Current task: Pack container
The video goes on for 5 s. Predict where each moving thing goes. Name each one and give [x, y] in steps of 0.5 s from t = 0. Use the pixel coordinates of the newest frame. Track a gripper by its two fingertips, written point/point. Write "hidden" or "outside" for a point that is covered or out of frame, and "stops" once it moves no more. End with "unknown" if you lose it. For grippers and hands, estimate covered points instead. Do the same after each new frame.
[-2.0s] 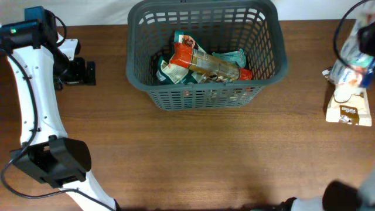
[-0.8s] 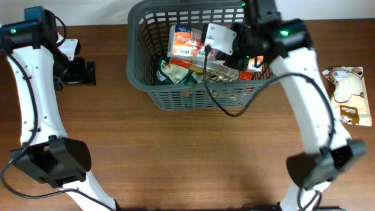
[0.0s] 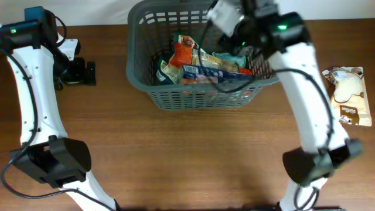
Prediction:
beige pouch with brown label: [348, 96] [348, 96] [348, 96] [348, 96] [348, 96] [347, 95] [338, 78] [327, 79] stops
robot's right gripper: [223, 38]/[237, 21] [336, 27]/[369, 28] [343, 68]/[367, 75] [333, 83]/[354, 89] [331, 90]/[350, 95] [340, 97]/[340, 97] [336, 73]/[336, 73] outside [361, 27]/[371, 31] [322, 69]/[340, 71] [307, 85]/[323, 83]

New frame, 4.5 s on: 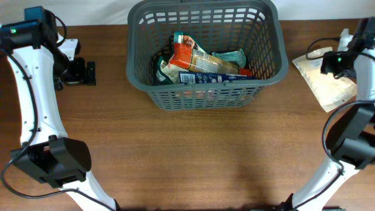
beige pouch with brown label: [326, 80] [326, 80] [326, 80] [326, 76] [326, 69] [321, 76] stops
robot's right gripper: [322, 69]/[340, 71] [307, 85]/[323, 83] [309, 83]/[320, 81] [316, 81]/[316, 81] [318, 75]/[318, 75] [334, 40]/[334, 40] [325, 53]/[330, 54] [308, 69]/[325, 73] [305, 73]/[323, 77] [303, 78]/[321, 81] [311, 81]/[312, 81]

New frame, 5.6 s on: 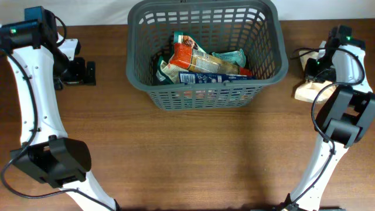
beige pouch with brown label: [318, 77] [327, 58] [351, 33] [319, 29] [209, 47] stops
robot's right gripper: [309, 80]/[310, 80] [325, 54]/[325, 54] [352, 19]/[352, 19] outside [256, 8]/[256, 8] [249, 20]/[278, 10] [249, 41]/[287, 27] [251, 48]/[288, 34] [287, 50]/[338, 30] [279, 119]/[320, 109] [266, 135]/[298, 129]

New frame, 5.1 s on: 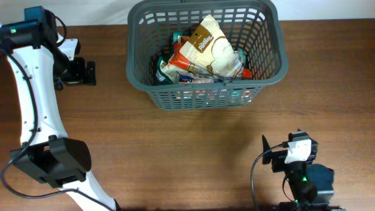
robot's left gripper: [64, 85]/[96, 83] [64, 85]/[96, 83] [64, 85]/[96, 83] [64, 85]/[96, 82] [81, 98]/[116, 102] [66, 89]/[109, 92] [88, 119]/[123, 119] [94, 127]/[127, 128] stops

